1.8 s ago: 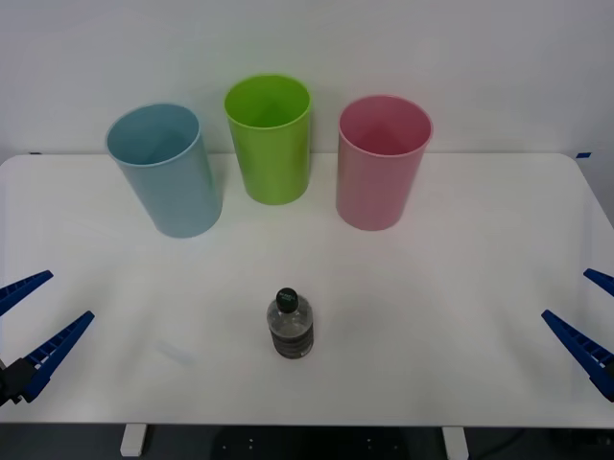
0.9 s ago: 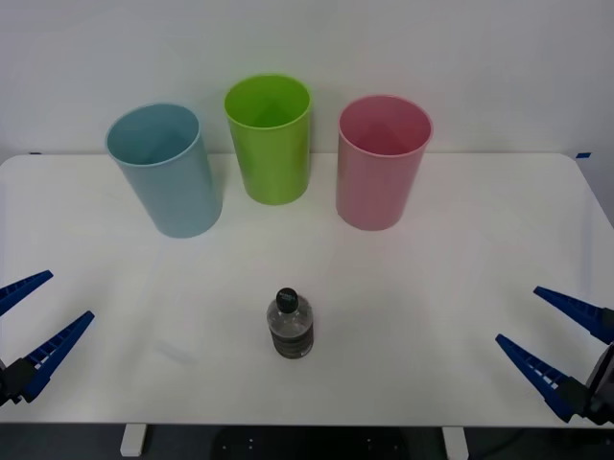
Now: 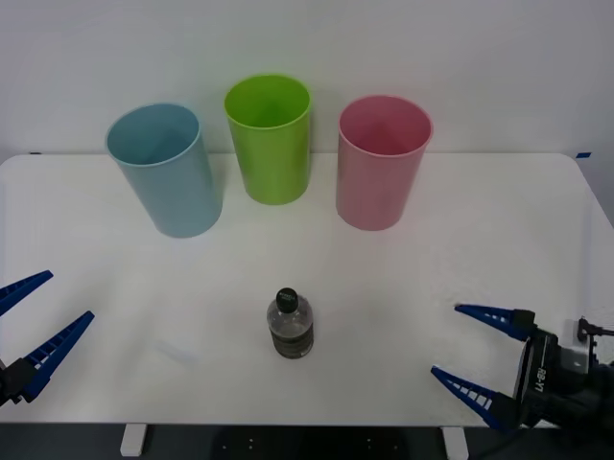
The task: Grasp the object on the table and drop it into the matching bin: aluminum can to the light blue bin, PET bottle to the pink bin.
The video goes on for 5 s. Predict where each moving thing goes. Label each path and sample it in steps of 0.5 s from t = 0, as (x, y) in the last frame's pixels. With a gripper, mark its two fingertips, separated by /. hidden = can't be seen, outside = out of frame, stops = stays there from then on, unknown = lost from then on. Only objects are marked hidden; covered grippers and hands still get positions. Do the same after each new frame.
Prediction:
PET bottle with black cap: (290, 325) (290, 325) (290, 325) (290, 325) (290, 325) (290, 325) (290, 325) (289, 326) (289, 327) (298, 310) (320, 274)
robot's right gripper: (439, 368)/(460, 310) (397, 361)/(415, 304) (371, 362)/(390, 302) (338, 362)/(358, 303) (306, 357)/(330, 300) (284, 361)/(310, 304) (266, 356)/(295, 300) (263, 352)/(291, 299) (275, 330)/(281, 318) (282, 314)/(288, 305) (302, 276)/(309, 268)

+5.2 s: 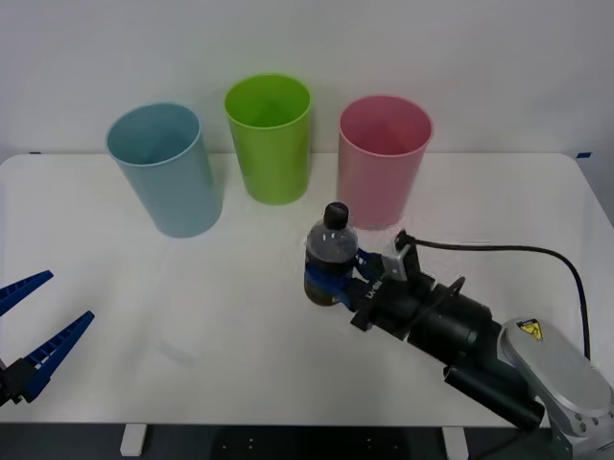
PET bottle with black cap: (330, 257) (364, 209) (407, 149) (424, 93) (437, 46) (423, 51) (410, 56) (397, 67) (386, 106) (374, 145) (369, 170)
robot's right gripper: (312, 257)/(319, 249) (343, 210)/(351, 203) (384, 147)/(392, 142) (414, 76)/(423, 73) (415, 43)/(424, 40) (400, 43)/(409, 40) (384, 47)/(393, 44) (370, 50)/(410, 37) (364, 57)/(413, 40) (372, 88)/(422, 65) (396, 138)/(442, 106)

